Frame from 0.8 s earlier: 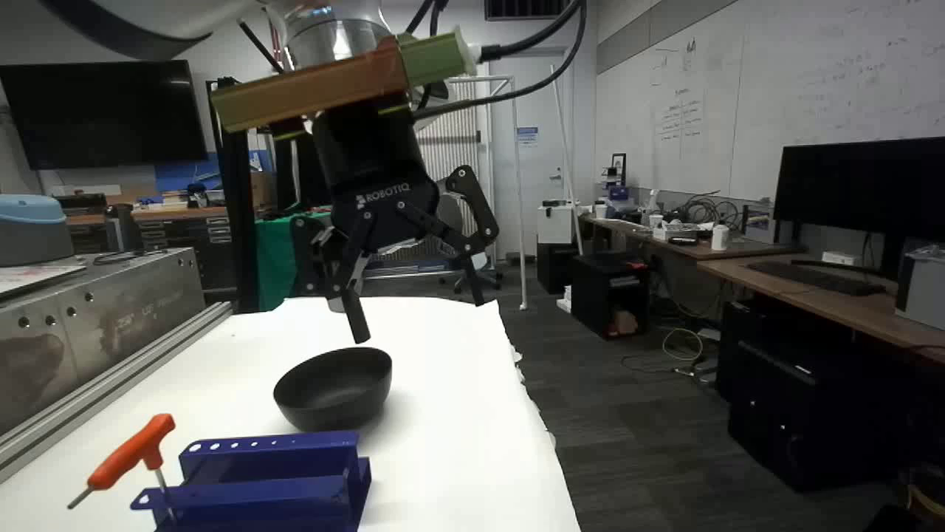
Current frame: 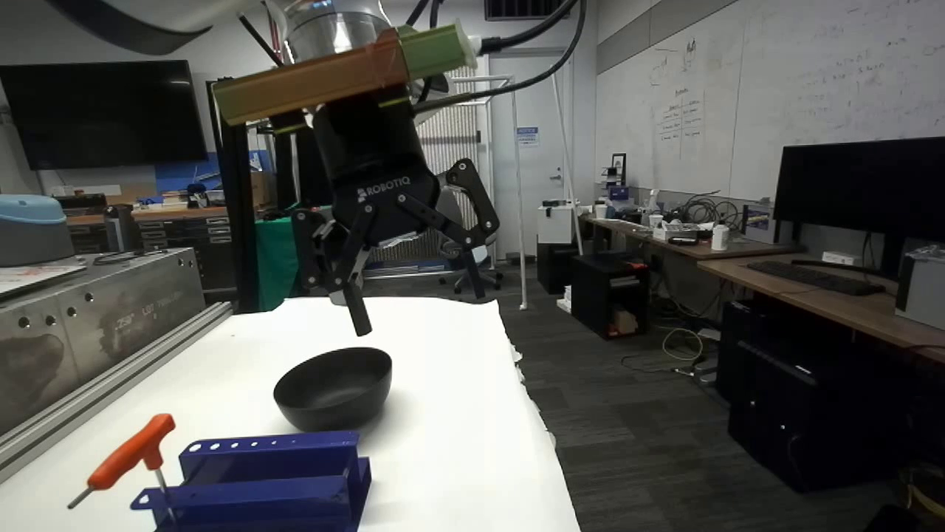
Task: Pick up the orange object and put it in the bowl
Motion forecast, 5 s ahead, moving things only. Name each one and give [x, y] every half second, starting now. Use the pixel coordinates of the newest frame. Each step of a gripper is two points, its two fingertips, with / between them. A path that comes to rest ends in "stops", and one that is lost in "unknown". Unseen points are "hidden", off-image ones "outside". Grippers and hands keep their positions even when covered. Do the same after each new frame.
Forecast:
orange T-handle hex key: [137, 463] [137, 463] [137, 463] [137, 463] [137, 463] [137, 463] [137, 463] [137, 463] [136, 453] [139, 403] [165, 316]
gripper: [477, 300]/[371, 334] [477, 300]/[371, 334] [477, 300]/[371, 334] [474, 303]/[368, 337] [346, 327]/[250, 343] [265, 389]/[171, 401] [205, 413]/[103, 415] [192, 473]/[115, 479] [154, 481]/[136, 484] [161, 443]/[151, 445] [184, 332]/[176, 335]

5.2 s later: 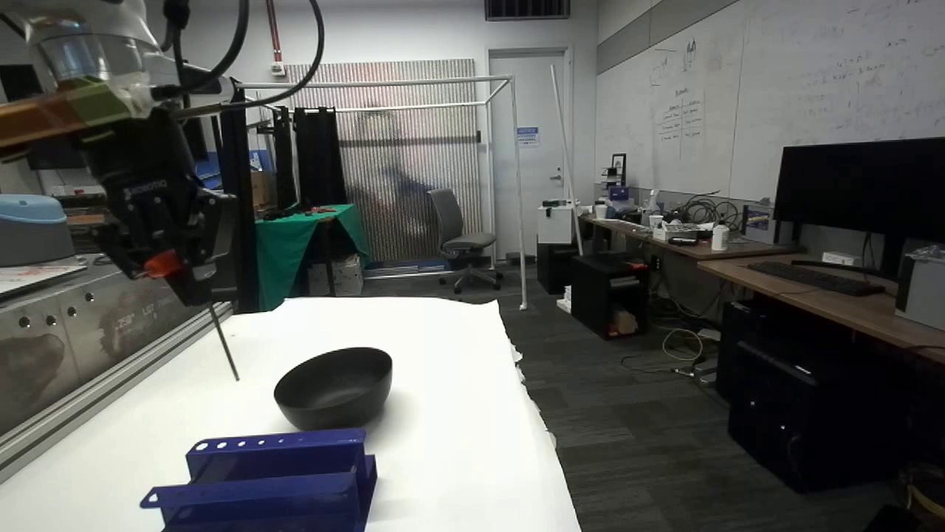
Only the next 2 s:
orange T-handle hex key: [180, 279] [268, 295] [314, 347] [310, 382] [307, 408]
gripper: [206, 303]/[198, 305] [289, 310]/[283, 310] [329, 362]/[324, 361] [339, 369]/[325, 366] [366, 366]/[323, 358]

